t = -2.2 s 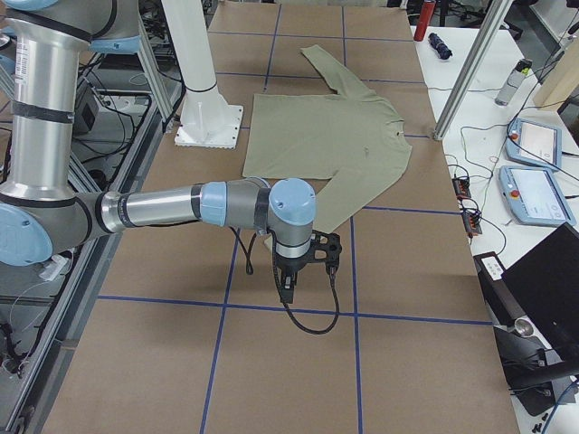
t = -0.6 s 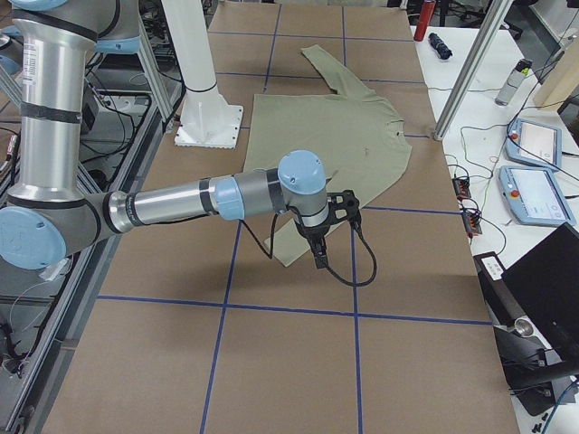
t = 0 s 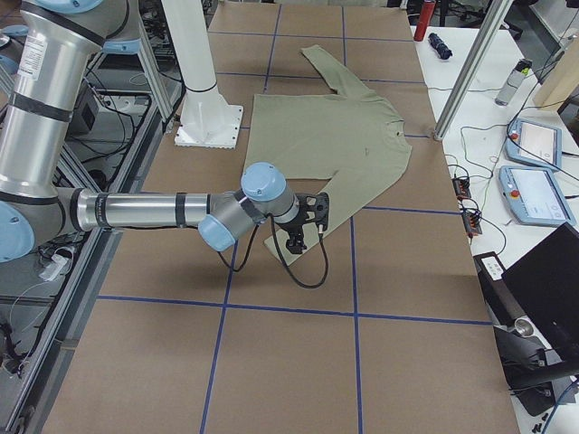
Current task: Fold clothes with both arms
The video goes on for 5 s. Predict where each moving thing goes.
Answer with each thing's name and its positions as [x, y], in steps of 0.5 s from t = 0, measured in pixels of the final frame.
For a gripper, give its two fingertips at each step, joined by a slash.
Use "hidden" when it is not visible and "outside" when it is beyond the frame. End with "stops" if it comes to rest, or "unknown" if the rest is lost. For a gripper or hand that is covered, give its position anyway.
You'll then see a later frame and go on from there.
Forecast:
olive green long-sleeve shirt: [331, 147] [331, 147] [331, 147] [331, 147] [331, 147] [331, 147] [331, 146] [331, 145] [332, 141] [331, 136] [329, 131]
robot's right gripper: [307, 219]/[305, 249] [297, 225]/[291, 247] [290, 243]/[285, 261] [288, 252]/[283, 270] [290, 252]/[285, 270] [290, 254]/[287, 268] [290, 260]/[290, 261] [295, 236]/[295, 237] [317, 186]/[317, 187] [349, 124]/[349, 124] [377, 72]/[376, 72]

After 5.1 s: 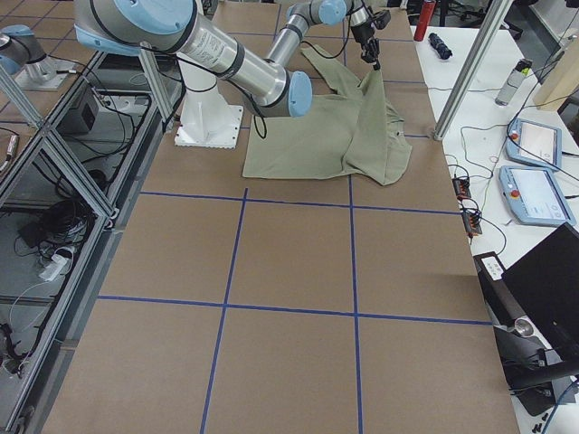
robot's left gripper: outside outside outside outside outside outside [332, 4]/[323, 10] [318, 21]/[309, 28] [307, 35]/[298, 43] [305, 42]/[295, 49] [305, 45]/[296, 52]
robot's right gripper: [377, 70]/[377, 71] [361, 68]/[361, 68] [353, 56]/[353, 57] [356, 54]/[352, 63] [371, 52]/[365, 65] [397, 60]/[396, 75] [403, 110]/[412, 129] [382, 180]/[394, 205] [358, 198]/[368, 225] stops

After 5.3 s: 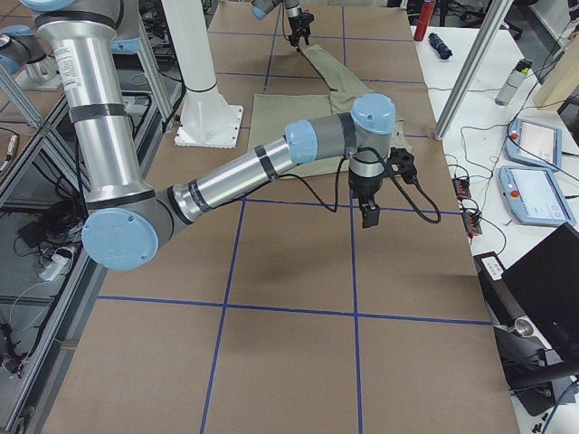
robot's left gripper: [306, 47]/[297, 54] [305, 50]/[300, 54] [305, 52]/[305, 52] [328, 47]/[328, 47] [356, 57]/[356, 58] [372, 76]/[372, 77] [360, 109]/[360, 109] [335, 133]/[334, 133] [329, 141]/[328, 141] [330, 139]/[326, 142] [337, 120]/[328, 128]

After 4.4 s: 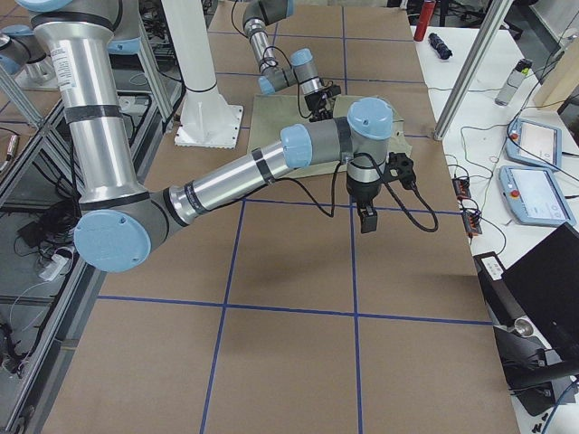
robot's left gripper: [330, 140]/[326, 142] [336, 125]/[327, 132] [328, 86]/[320, 94] [313, 66]/[307, 73] [287, 77]/[285, 83] [267, 86]/[268, 92] [258, 91]/[258, 96] [257, 93]/[257, 98] stops
robot's right gripper: [356, 203]/[365, 231] [359, 192]/[368, 219] [354, 169]/[357, 193] [315, 158]/[310, 181] [281, 161]/[273, 181] [263, 161]/[254, 178] [260, 160]/[251, 177] stops

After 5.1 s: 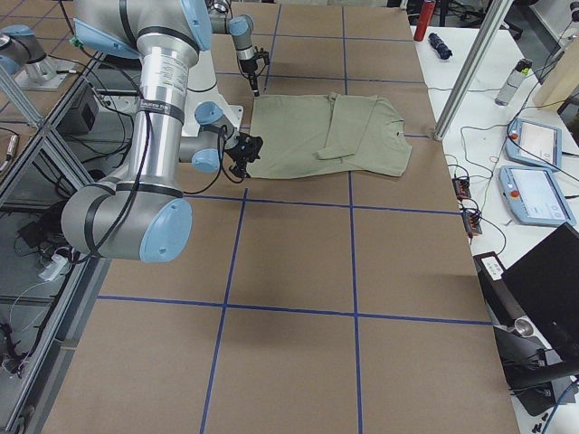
robot's left gripper: [257, 97]/[257, 99] [258, 96]/[258, 96] [258, 92]/[258, 92] [257, 90]/[257, 90] [256, 90]/[256, 90] [256, 90]/[256, 90] [256, 89]/[256, 89] [256, 88]/[256, 88] [253, 81]/[253, 81] [252, 46]/[252, 46] [287, 44]/[287, 44]
robot's right gripper: [258, 160]/[250, 177] [257, 160]/[249, 175] [254, 157]/[245, 169] [253, 160]/[244, 172] [253, 165]/[244, 176] [252, 169]/[244, 179] [251, 170]/[245, 179] [250, 172]/[250, 173] [252, 156]/[252, 157] [250, 122]/[250, 122] [282, 108]/[282, 108]

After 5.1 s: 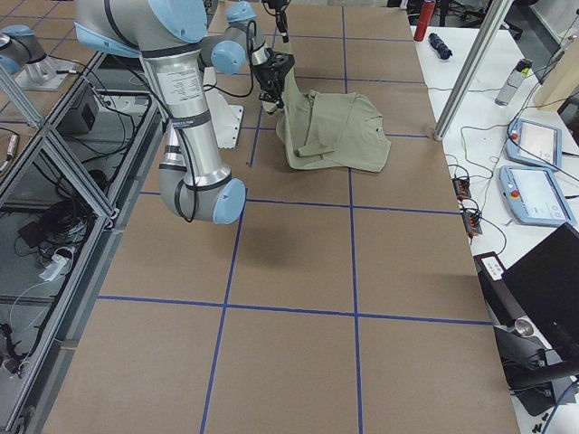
olive green long-sleeve shirt: [329, 127] [336, 129] [343, 132] [347, 133] stops
robot's left gripper: [300, 46]/[300, 46] [340, 49]/[340, 49] [358, 68]/[358, 68] [367, 80]/[367, 80] [368, 83]/[368, 83] [369, 83]/[369, 83] [358, 73]/[357, 81] [328, 75]/[328, 82] [315, 87]/[316, 93] [311, 92]/[312, 96] [309, 96]/[309, 96]
robot's right gripper: [295, 110]/[295, 110] [346, 122]/[346, 122] [376, 133]/[376, 133] [387, 145]/[387, 145] [389, 152]/[389, 152] [390, 153]/[389, 156] [388, 142]/[386, 155] [383, 133]/[382, 150] stops

